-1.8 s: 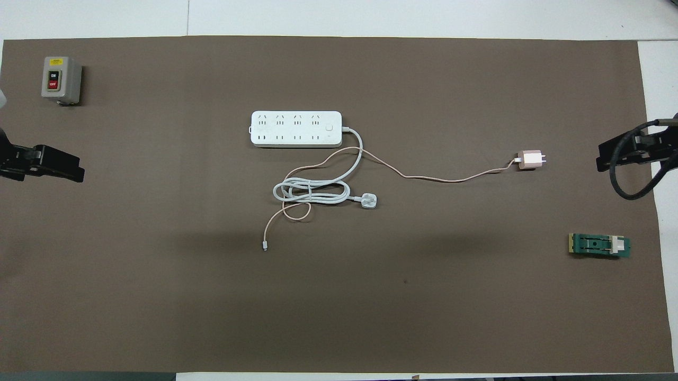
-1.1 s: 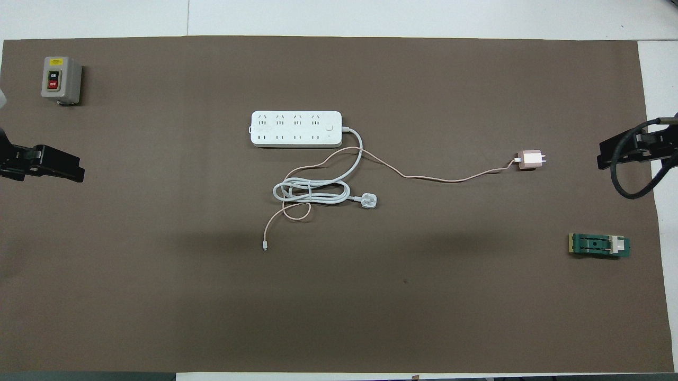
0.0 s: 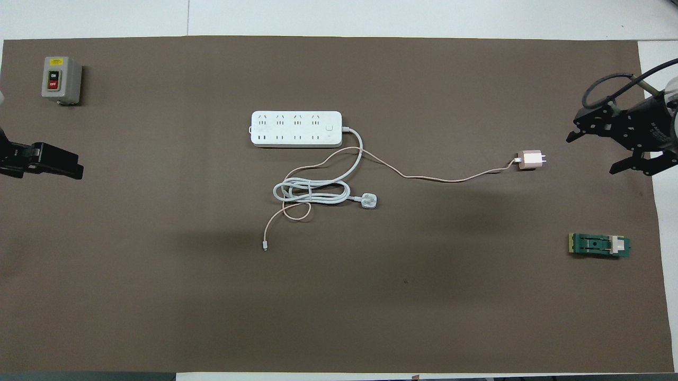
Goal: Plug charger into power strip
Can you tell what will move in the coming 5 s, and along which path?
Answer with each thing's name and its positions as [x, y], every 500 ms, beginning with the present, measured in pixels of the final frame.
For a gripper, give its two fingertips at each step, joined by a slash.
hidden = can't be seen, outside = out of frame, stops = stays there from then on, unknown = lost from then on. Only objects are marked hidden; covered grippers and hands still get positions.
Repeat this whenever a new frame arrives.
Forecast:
pink charger with cable: [531, 160] [531, 160] [531, 160] [531, 160] [531, 160] [531, 160] [531, 161] [528, 162] [523, 160] [493, 144] [443, 139]
robot's left gripper: [76, 173]/[20, 173] [77, 174]/[21, 174] [84, 174]/[28, 173] [88, 149]/[32, 147] [107, 151]/[54, 148] [121, 158]/[73, 158] [128, 163]/[91, 172] [143, 158]/[121, 169] [154, 158]/[147, 173] [144, 145]/[155, 166] [169, 129]/[188, 151]
robot's right gripper: [604, 167]/[568, 135] [565, 161]/[550, 123] [554, 159]/[549, 120] [531, 167]/[524, 130] [530, 174]/[523, 138] [535, 179]/[527, 144] [530, 173]/[525, 151] [532, 172]/[526, 153] [520, 162]/[511, 144] [500, 153]/[490, 133] [434, 150]/[424, 128]

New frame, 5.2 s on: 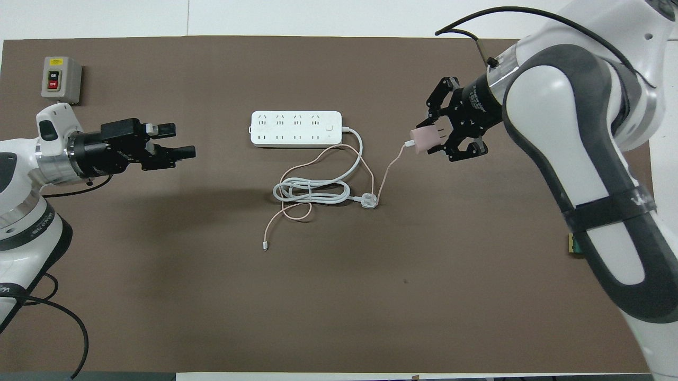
pink charger with cable: [426, 139] [337, 146] [312, 146] [302, 148] [299, 148] [299, 148] [299, 148] [299, 148] [298, 148] [286, 148] [243, 144]
robot's left gripper: [194, 128]/[210, 148] [249, 133]/[259, 151] [277, 143]/[283, 157] [301, 149]/[305, 162] [300, 147]/[303, 156] [285, 141]/[290, 150] [287, 142]/[292, 151] [291, 143]/[293, 149] [292, 144]/[293, 148] [286, 145]/[286, 149] [236, 141]/[235, 142]
robot's right gripper: [406, 149]/[397, 126] [339, 159]/[332, 134] [315, 158]/[312, 133] [302, 162]/[299, 137] [302, 162]/[300, 136] [303, 162]/[300, 136] [303, 162]/[300, 136] [303, 162]/[300, 136] [303, 162]/[300, 136] [309, 168]/[306, 120] [341, 143]/[342, 94]

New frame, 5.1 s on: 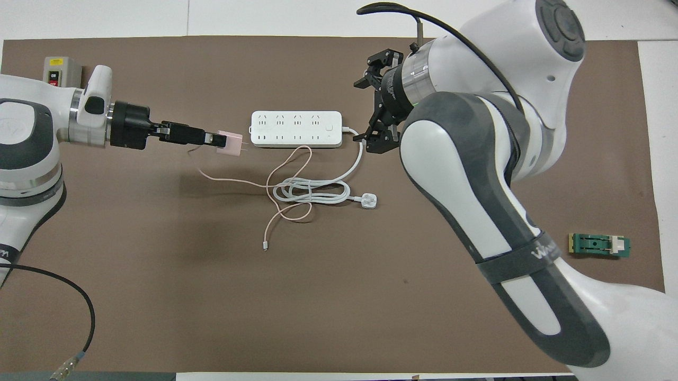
pink charger with cable: [229, 143] [206, 139] [202, 131] [219, 116] [240, 115] [246, 121] [250, 127] [255, 130] stops
robot's left gripper: [224, 140]/[221, 140] [200, 139]/[194, 136] [198, 132]/[192, 124] [216, 122]/[210, 111] [238, 121]/[233, 109] [243, 127]/[238, 115] [249, 133]/[245, 121] [253, 136]/[249, 124] stops
robot's right gripper: [360, 135]/[361, 86] [425, 132]/[415, 83] [479, 132]/[453, 90] [544, 119]/[500, 91] [615, 117]/[561, 109] [650, 151]/[595, 151] [651, 164]/[595, 166] stops

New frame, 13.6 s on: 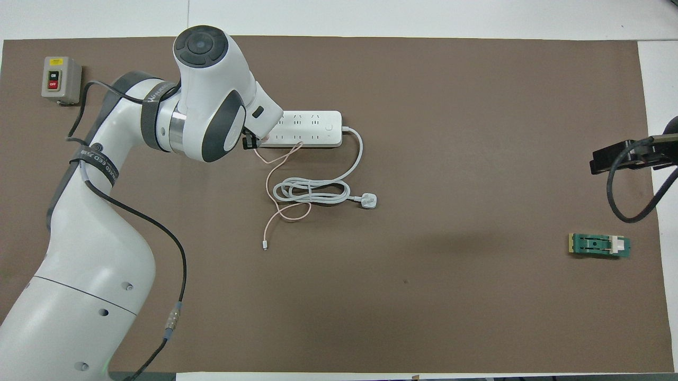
robot's left gripper: [258, 136]/[257, 124] [259, 138]/[259, 125] [259, 144]/[258, 118] [258, 148]/[258, 111] [260, 148]/[257, 111] [260, 148]/[257, 111] [262, 146]/[255, 110] [227, 144]/[204, 107] [205, 156]/[177, 125] [142, 161]/[97, 155] [99, 163]/[49, 168]

